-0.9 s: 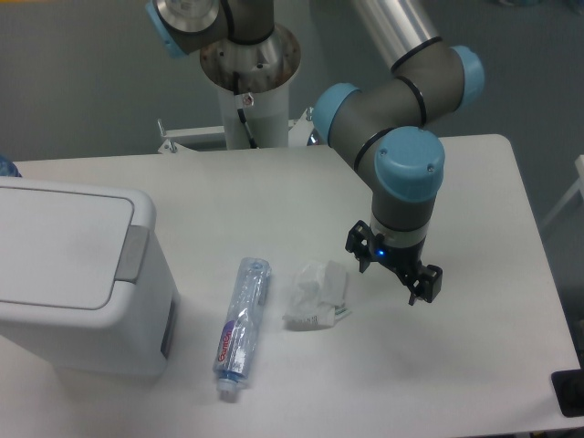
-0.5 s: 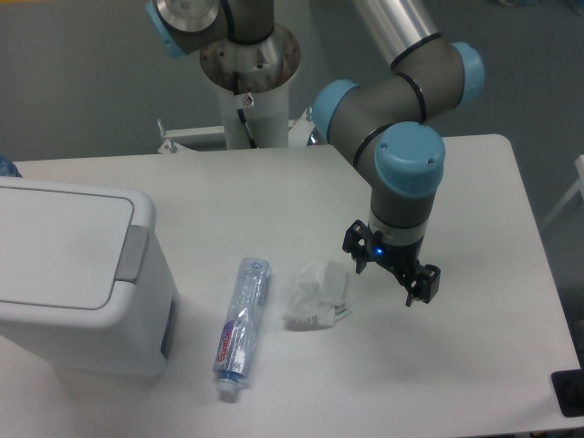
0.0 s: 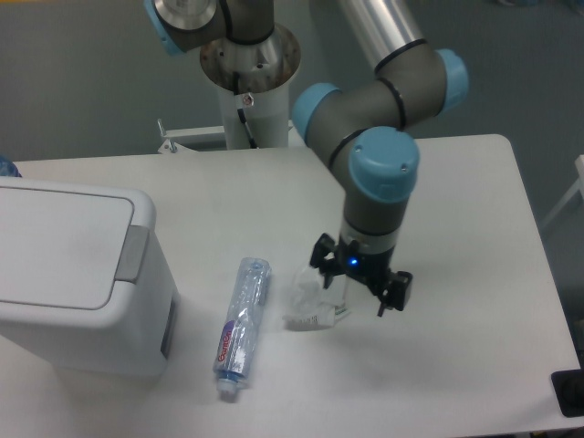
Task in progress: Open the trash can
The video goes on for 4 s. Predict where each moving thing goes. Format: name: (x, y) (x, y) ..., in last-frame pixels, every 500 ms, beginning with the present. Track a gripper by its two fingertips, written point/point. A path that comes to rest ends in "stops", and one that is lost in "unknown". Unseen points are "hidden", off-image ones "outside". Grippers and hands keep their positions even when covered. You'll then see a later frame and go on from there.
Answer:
gripper: (383, 307)/(335, 280) (340, 322)/(283, 305) (288, 311)/(223, 296) (214, 273)/(145, 253) (205, 273)/(137, 253) (205, 280)/(138, 260) (205, 279)/(138, 259) (208, 276)/(140, 256) (337, 283)/(272, 269)

